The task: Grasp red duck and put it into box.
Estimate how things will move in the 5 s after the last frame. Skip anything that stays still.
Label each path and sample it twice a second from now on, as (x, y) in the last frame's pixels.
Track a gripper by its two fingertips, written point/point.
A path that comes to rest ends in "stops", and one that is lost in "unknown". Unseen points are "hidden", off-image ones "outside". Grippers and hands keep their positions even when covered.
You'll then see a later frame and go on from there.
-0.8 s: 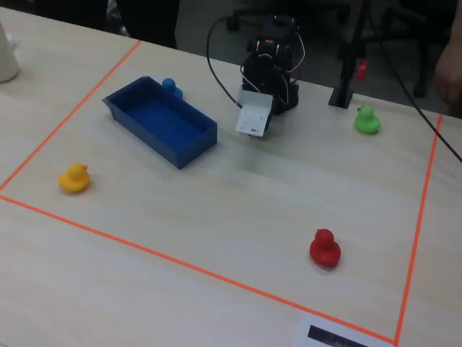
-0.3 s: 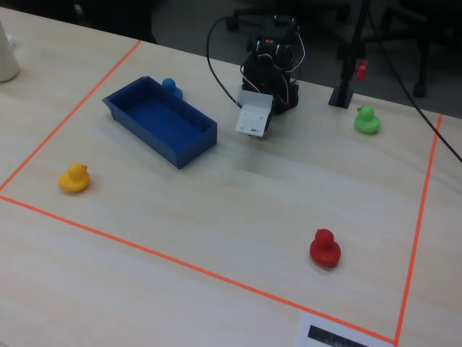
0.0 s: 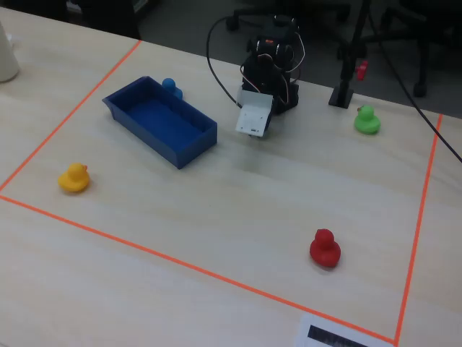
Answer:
gripper: (252, 137)/(254, 138) (252, 137)/(254, 138) (252, 137)/(254, 138) (252, 137)/(254, 138) (252, 139)/(252, 139) (271, 152)/(278, 152) (299, 172)/(313, 169) (298, 210)/(316, 207) (305, 231)/(325, 227) (313, 244)/(334, 241) (317, 247)/(338, 243)

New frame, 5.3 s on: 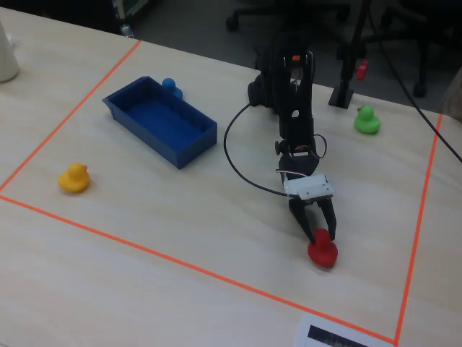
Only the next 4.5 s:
red rubber duck: (323, 249) (294, 234) (190, 156) (144, 99) (158, 105) (166, 119) stops
gripper: (317, 246)/(328, 244) (297, 239)/(302, 238) (163, 140)/(165, 141) (144, 94)/(144, 96) (153, 97)/(153, 101) (153, 99)/(153, 105) (213, 128)/(213, 128) (250, 136)/(250, 136) (251, 137)/(251, 137) (250, 138)/(259, 140)

